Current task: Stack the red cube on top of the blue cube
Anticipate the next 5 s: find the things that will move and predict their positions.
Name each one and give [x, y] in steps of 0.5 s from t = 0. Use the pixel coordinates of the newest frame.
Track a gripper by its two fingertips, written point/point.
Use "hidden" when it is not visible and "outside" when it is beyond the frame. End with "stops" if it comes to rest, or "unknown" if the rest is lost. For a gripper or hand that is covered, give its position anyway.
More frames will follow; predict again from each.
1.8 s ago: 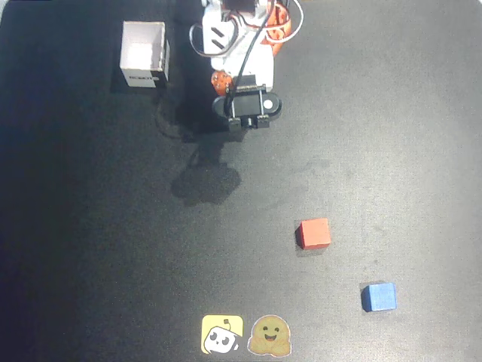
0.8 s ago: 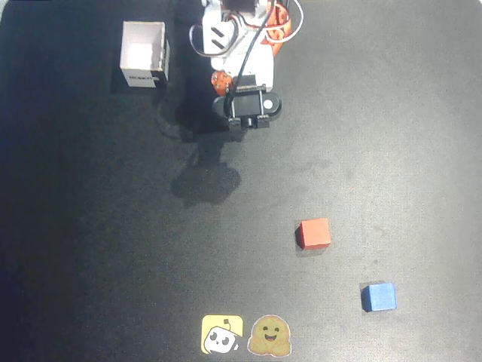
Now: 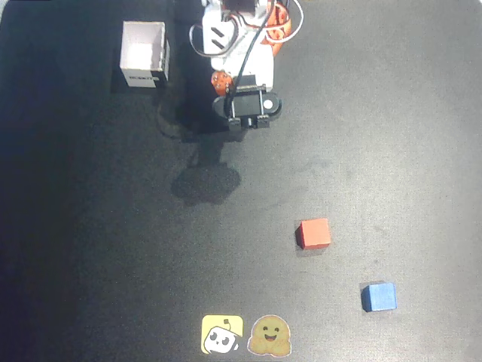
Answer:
gripper: [248, 120]/[247, 120] [249, 122]/[249, 122] [247, 154]/[247, 154] [257, 199]/[257, 199] [310, 221]/[310, 221] [335, 234]/[334, 234] [329, 229]/[329, 229] [330, 230]/[308, 232] [340, 235]/[314, 237] [336, 233]/[313, 235] [330, 235]/[314, 235]

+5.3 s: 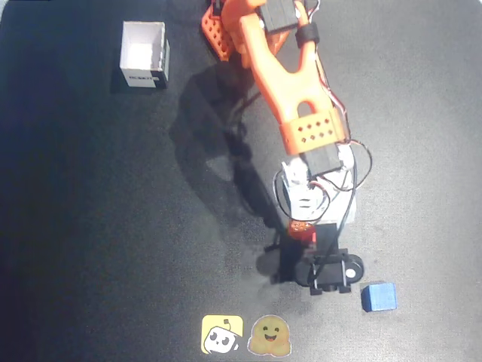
red cube: [312, 232] [328, 248] [369, 253] [388, 247] [381, 264] [374, 281] [375, 284] [377, 284] [380, 286] [384, 288] [386, 290]
gripper: [328, 231]/[313, 231] [345, 249]/[328, 250] [387, 256]/[371, 259] [408, 245]/[391, 248] [410, 268]/[392, 271] [404, 286]/[387, 289] [403, 290]/[386, 292] [403, 290]/[386, 292] [414, 293]/[397, 296] [414, 293]/[396, 296] [414, 293]/[387, 298]

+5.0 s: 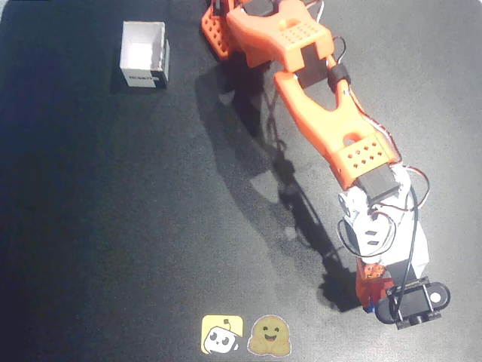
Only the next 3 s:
gripper: [414, 293]/[387, 298] [413, 293]/[381, 299] [409, 267]/[392, 272] [278, 196]/[278, 196] [251, 160]/[251, 160] [246, 138]/[246, 138] [244, 120]/[243, 120]

